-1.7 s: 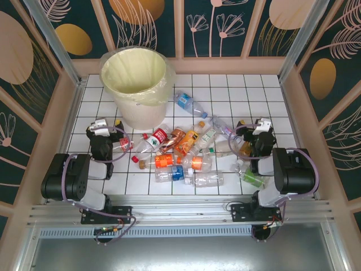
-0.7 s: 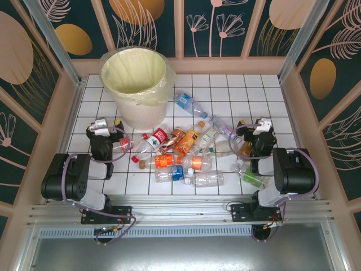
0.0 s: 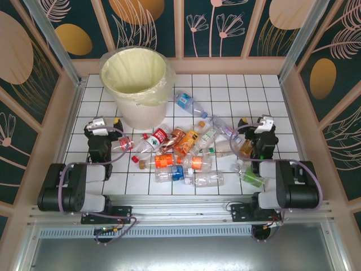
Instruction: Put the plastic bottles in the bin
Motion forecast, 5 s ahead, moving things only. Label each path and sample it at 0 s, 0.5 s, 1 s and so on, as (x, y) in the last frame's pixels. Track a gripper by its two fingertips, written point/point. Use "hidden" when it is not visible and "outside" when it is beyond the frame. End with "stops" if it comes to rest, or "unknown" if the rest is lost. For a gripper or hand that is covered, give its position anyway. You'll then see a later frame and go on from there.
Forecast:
clear bottle with lilac label: (225, 129) (225, 129) (225, 129) (225, 129) (225, 129) (226, 128) (228, 125) (229, 125) (229, 125) (230, 125) (232, 121)
robot's left gripper: (94, 122)/(115, 119) (95, 118)/(114, 113) (119, 116)/(133, 111) (144, 123)/(154, 122) (147, 124)/(156, 124) (148, 124)/(157, 124) (149, 125)/(157, 124) (149, 124)/(158, 124) (150, 124)/(159, 124) (153, 124)/(162, 124) (157, 121)/(166, 122)
robot's right gripper: (245, 118)/(264, 121) (243, 112)/(263, 115) (229, 112)/(246, 115) (218, 123)/(233, 124) (223, 127)/(237, 125) (222, 133)/(236, 131) (224, 129)/(237, 127) (225, 129)/(238, 127) (226, 133)/(240, 131) (227, 133)/(238, 131) (227, 129)/(237, 127)

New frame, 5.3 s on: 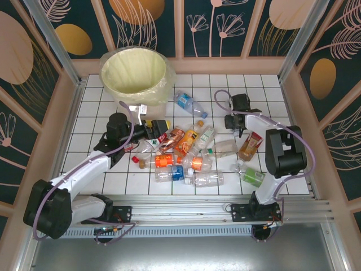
clear bottle with lilac label: (233, 118) (231, 99) (217, 98) (207, 103) (204, 103) (203, 102) (187, 73) (149, 48) (149, 58) (149, 68) (148, 76)
robot's left gripper: (160, 122)/(170, 122) (165, 110)/(174, 111) (186, 95)/(194, 98) (197, 95)/(203, 98) (201, 94)/(204, 96) (201, 92)/(203, 93) (179, 61)/(185, 61) (140, 38)/(149, 39) (137, 55)/(146, 56) (142, 70)/(150, 72) (144, 77)/(153, 79)
robot's right gripper: (229, 123)/(238, 122) (225, 106)/(234, 106) (210, 107)/(217, 106) (201, 114)/(205, 113) (198, 116)/(202, 113) (197, 117)/(202, 112) (204, 120)/(213, 112) (208, 116)/(220, 109) (209, 116)/(222, 111) (209, 118)/(221, 114) (209, 117)/(221, 115)

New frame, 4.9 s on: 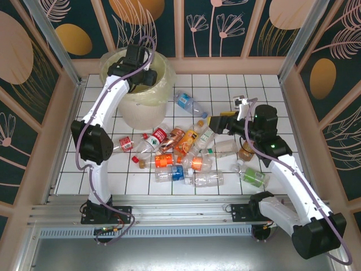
clear bottle with lilac label: (148, 76) hidden hidden hidden hidden (152, 86) stops
clear square bottle with white cap: (222, 150) (222, 150) (222, 150) (222, 150) (222, 150) (222, 149) (222, 149) (222, 148) (223, 147) (224, 145) (228, 138)
robot's left gripper: (144, 75)/(152, 77) (142, 77)/(155, 80) (127, 69)/(149, 71) (135, 68)/(156, 74) (174, 106)/(188, 116) (192, 122)/(203, 136) (211, 138)/(219, 152) (216, 142)/(223, 155) (218, 143)/(223, 156) (219, 145)/(223, 155) (224, 138)/(229, 147)
robot's right gripper: (208, 118)/(220, 115) (211, 118)/(225, 118) (217, 121)/(233, 123) (227, 126)/(244, 133) (223, 132)/(239, 140) (226, 131)/(243, 135) (228, 147)/(244, 143) (227, 153)/(243, 148) (228, 153)/(243, 148) (229, 152)/(245, 148) (230, 149)/(245, 143)

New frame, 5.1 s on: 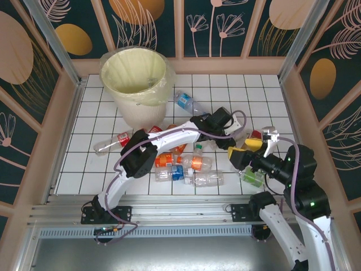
clear square bottle with white cap: (229, 137) (231, 120) (213, 86) (180, 58) (144, 49) (139, 66) (140, 75) (141, 79) hidden hidden hidden
robot's left gripper: (226, 135)/(232, 143) (226, 119)/(234, 126) (213, 82)/(224, 88) (174, 56)/(187, 61) (137, 49)/(151, 51) (134, 65)/(146, 66) (140, 73)/(151, 75) (143, 78)/(153, 80) (141, 79)/(155, 82) (136, 72)/(154, 75) (132, 70)/(151, 74)
robot's right gripper: (229, 148)/(245, 141) (225, 140)/(239, 131) (222, 132)/(235, 120) (217, 121)/(229, 109) (215, 119)/(225, 108) (215, 122)/(227, 113) (215, 123)/(227, 114) (215, 123)/(227, 116) (215, 126)/(228, 120) (216, 131)/(230, 127) (217, 133)/(230, 133)

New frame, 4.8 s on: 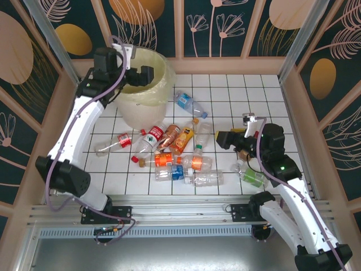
clear bottle with green neck band: (202, 138) (202, 138) (202, 138) (202, 138) (203, 139) (203, 139) (204, 130) (204, 120) (202, 120) (199, 120) (198, 115)
robot's left gripper: (130, 67)/(151, 70) (132, 80)/(151, 86) (147, 102)/(160, 109) (157, 110)/(168, 117) (157, 111)/(168, 117) (159, 110)/(169, 117) (164, 107)/(172, 112) (187, 110)/(194, 111) (191, 110)/(199, 110) stops
robot's right gripper: (217, 133)/(230, 131) (216, 138)/(228, 141) (207, 142)/(218, 146) (199, 146)/(211, 151) (195, 148)/(206, 152) (197, 147)/(205, 150) (205, 135)/(212, 137) (202, 133)/(208, 132) (197, 134)/(202, 133) stops

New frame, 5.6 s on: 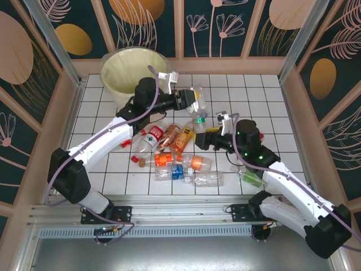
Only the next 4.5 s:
clear bottle with green neck band: (197, 107) (176, 88) (155, 69) (141, 61) (138, 67) (136, 73) (135, 80) (137, 88) stops
robot's left gripper: (191, 95)/(197, 95) (171, 65)/(180, 65) (146, 41)/(157, 41) (132, 53)/(144, 54) (134, 66)/(145, 68) (128, 76)/(139, 78) (125, 79)/(143, 81) (120, 71)/(142, 71) (126, 71)/(146, 70) (144, 105)/(157, 107)
robot's right gripper: (194, 135)/(205, 131) (198, 129)/(211, 121) (200, 131)/(212, 121) (202, 133)/(214, 123) (202, 133)/(214, 123) (201, 134)/(214, 125) (202, 136)/(215, 128) (202, 141)/(216, 135) (199, 148)/(213, 143) (194, 154)/(208, 149)

